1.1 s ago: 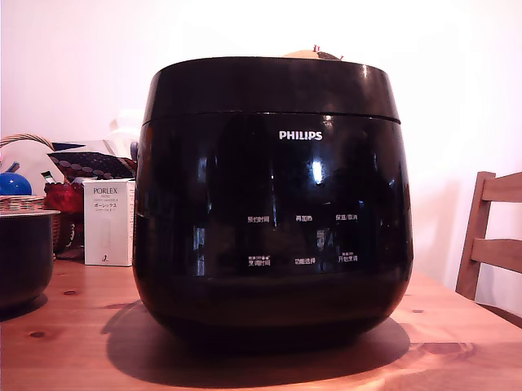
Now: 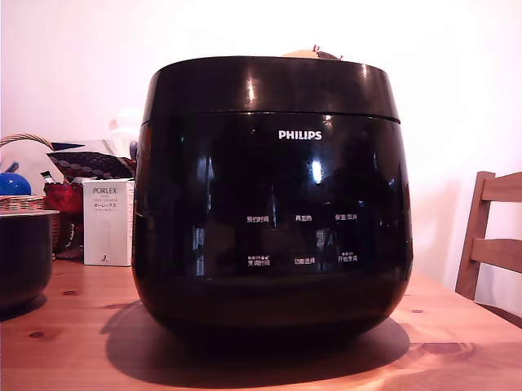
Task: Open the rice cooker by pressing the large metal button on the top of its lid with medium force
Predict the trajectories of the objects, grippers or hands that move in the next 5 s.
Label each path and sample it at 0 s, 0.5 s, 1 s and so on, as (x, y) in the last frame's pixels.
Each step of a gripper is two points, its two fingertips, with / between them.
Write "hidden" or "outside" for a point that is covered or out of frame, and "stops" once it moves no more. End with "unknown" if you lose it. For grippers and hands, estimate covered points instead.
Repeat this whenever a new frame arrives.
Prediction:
black rice cooker lid: (271, 88) (271, 88) (271, 88) (271, 88) (271, 88) (271, 88) (271, 88) (271, 88) (271, 86) (270, 75) (261, 54)
black robot gripper: outside outside outside outside (283, 39)/(278, 44) (286, 65)/(281, 68) (292, 67)/(286, 70) (290, 68)/(285, 71) (287, 63)/(281, 66) (278, 34)/(272, 38) outside

